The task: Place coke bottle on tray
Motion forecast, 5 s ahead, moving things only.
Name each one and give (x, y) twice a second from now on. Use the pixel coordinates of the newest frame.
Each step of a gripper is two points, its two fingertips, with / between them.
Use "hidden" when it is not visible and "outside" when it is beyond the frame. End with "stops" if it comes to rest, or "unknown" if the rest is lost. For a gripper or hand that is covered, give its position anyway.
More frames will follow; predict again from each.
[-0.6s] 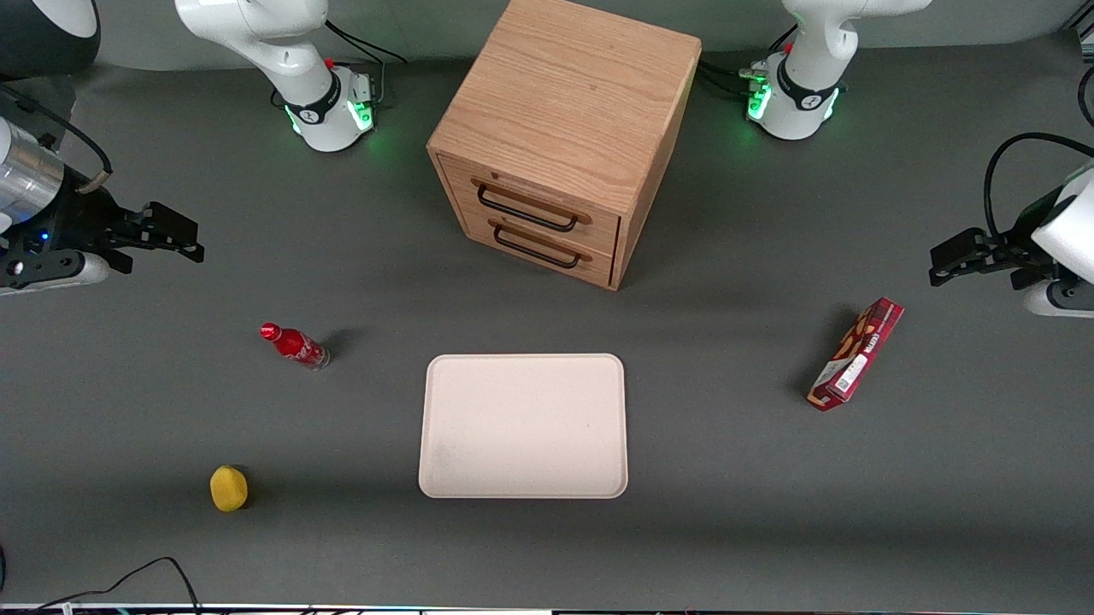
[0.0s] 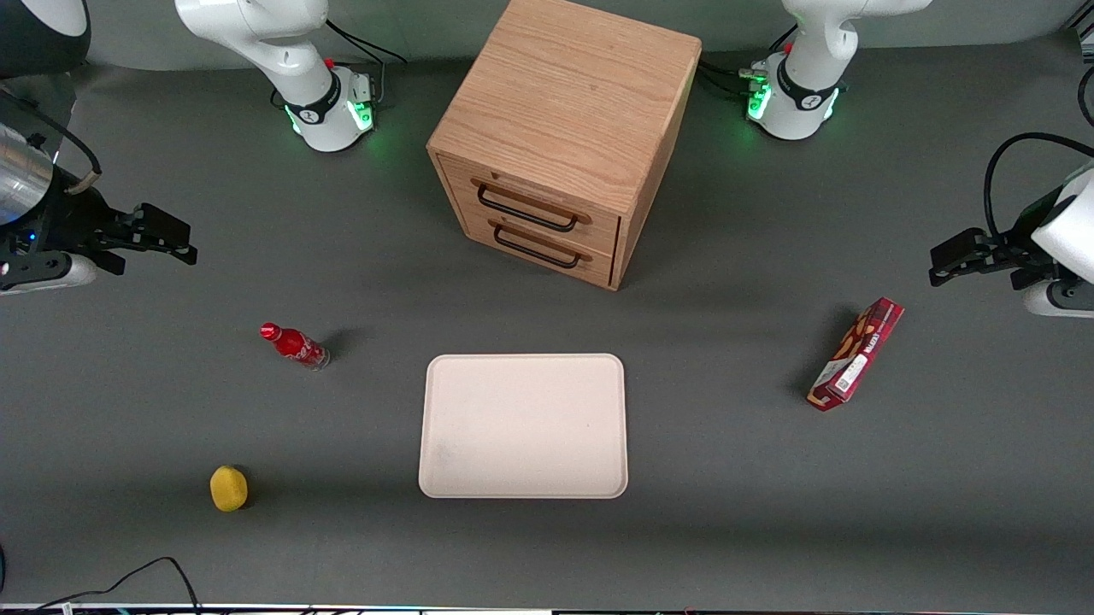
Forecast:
red coke bottle: (296, 347) (296, 347) (296, 347) (296, 347) (296, 347) (296, 347) (265, 336) (209, 338) (290, 397) (397, 456) (435, 459)
gripper: (127, 268)/(193, 259) (157, 291)/(216, 286) (232, 315)/(282, 304) (244, 330)/(292, 318) (242, 336)/(284, 326) (263, 334)/(279, 330) (249, 327)/(266, 323) (143, 306)/(166, 302) (268, 410)/(289, 407) (364, 447)/(383, 444) (411, 445)/(429, 443)

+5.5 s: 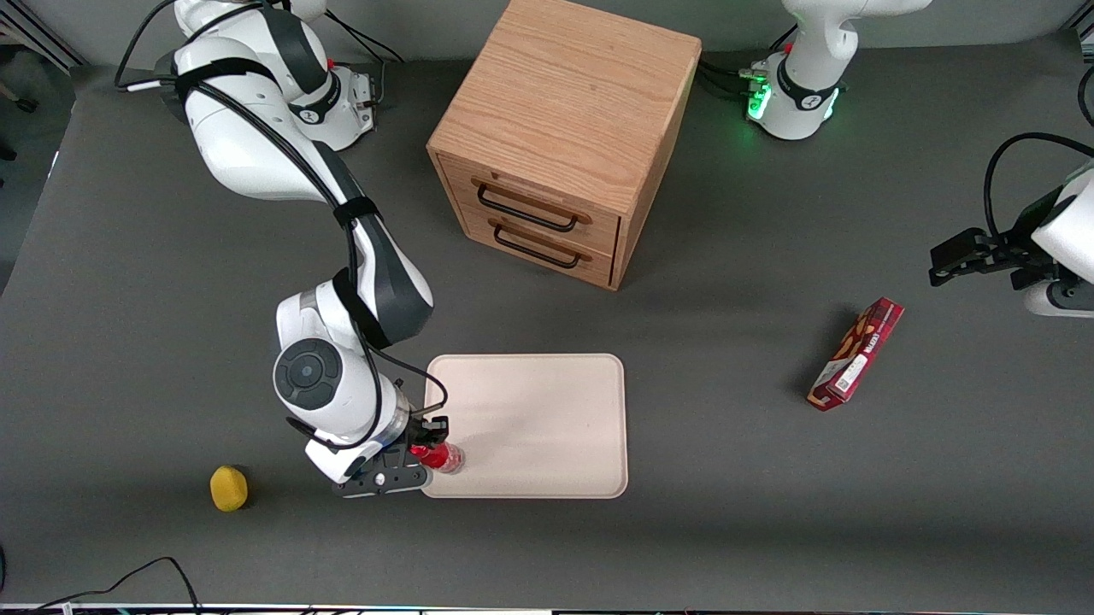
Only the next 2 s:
gripper: (413, 445)/(431, 443) (379, 451)/(426, 446) (278, 400)/(339, 399) (166, 291)/(230, 295) (140, 245)/(207, 245)

